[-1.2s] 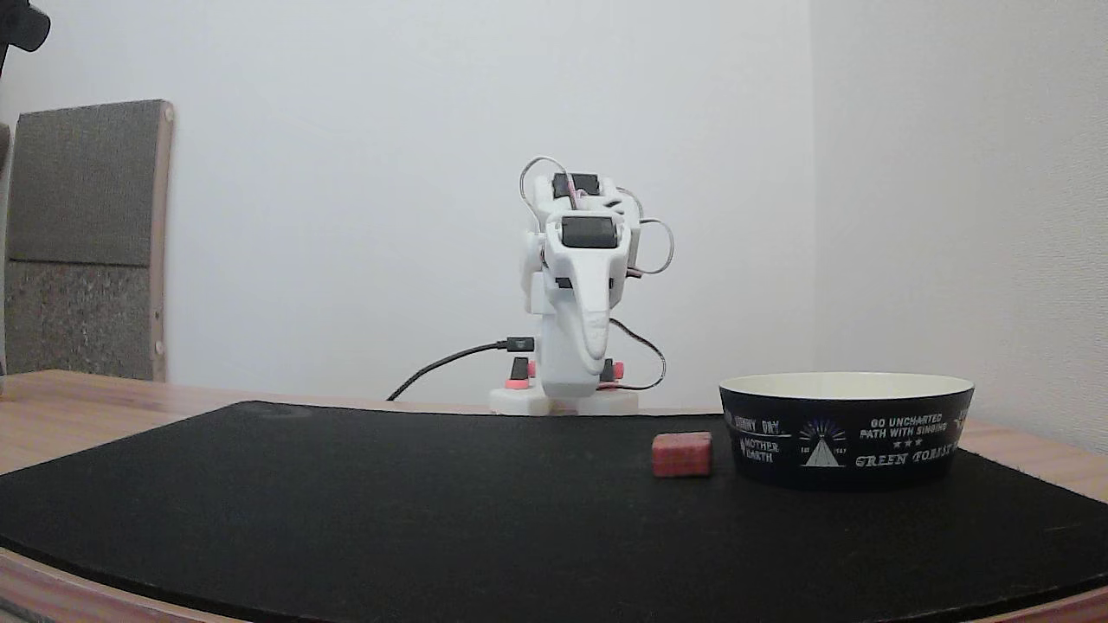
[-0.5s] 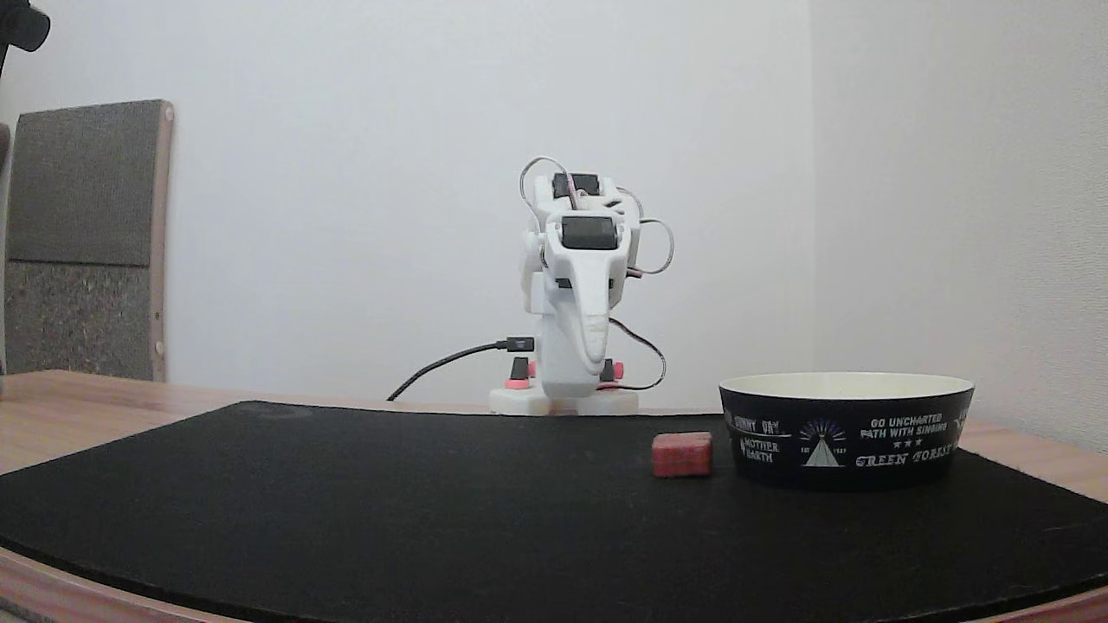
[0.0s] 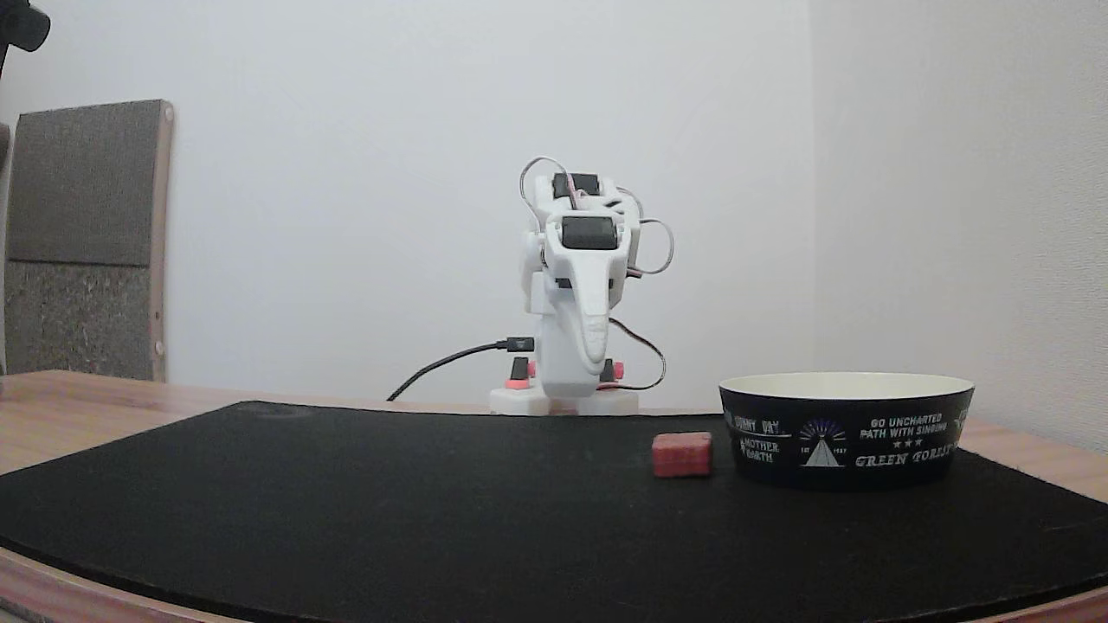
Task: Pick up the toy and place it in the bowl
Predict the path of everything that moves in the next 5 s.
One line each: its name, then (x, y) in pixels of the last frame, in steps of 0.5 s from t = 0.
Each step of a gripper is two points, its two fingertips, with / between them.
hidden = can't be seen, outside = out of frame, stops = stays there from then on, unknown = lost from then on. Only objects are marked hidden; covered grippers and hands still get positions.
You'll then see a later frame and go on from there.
red block: (682, 455) (682, 455) (682, 455) (682, 455) (682, 455) (682, 455) (682, 455) (682, 455) (685, 452) (681, 413) (675, 365)
white robot gripper: (596, 355)/(594, 369) (587, 340)/(586, 358) (578, 325)/(578, 346) (578, 322)/(578, 344) (610, 367)/(610, 377) (642, 411)/(642, 410) (671, 442)/(669, 438) (672, 463)/(671, 451) (673, 473)/(670, 458) (667, 432)/(664, 424) (658, 379)/(656, 381)

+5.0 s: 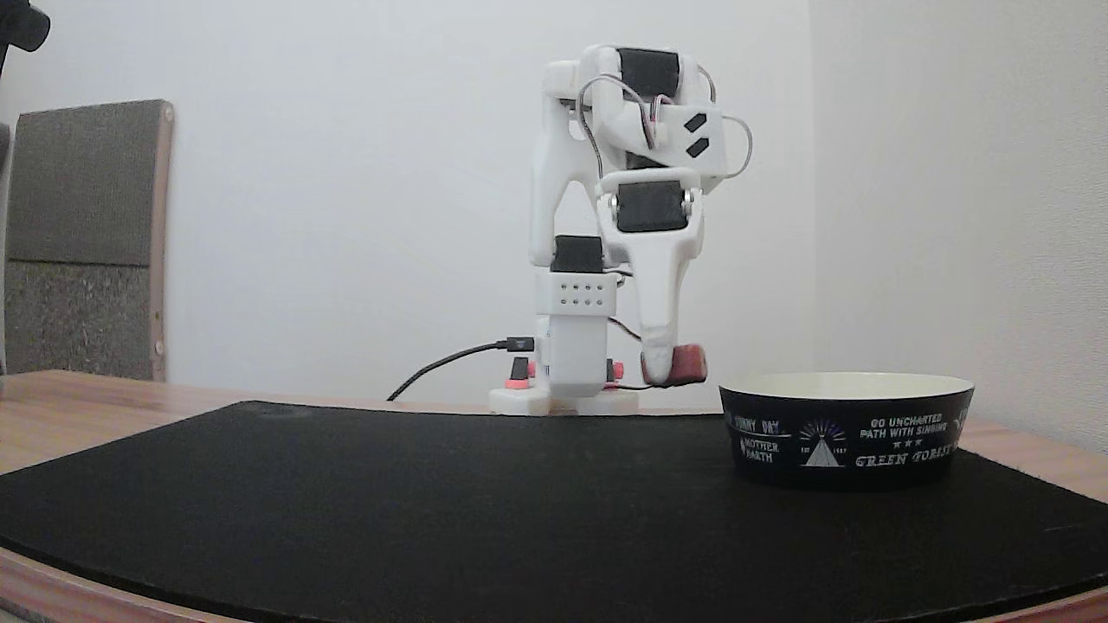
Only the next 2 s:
red block: (675, 365) (753, 176) (821, 268) hidden hidden
white robot gripper: (658, 379)/(656, 381) (750, 161)/(737, 211) (828, 260)/(796, 303) (860, 267)/(809, 346) (618, 298)/(616, 311)

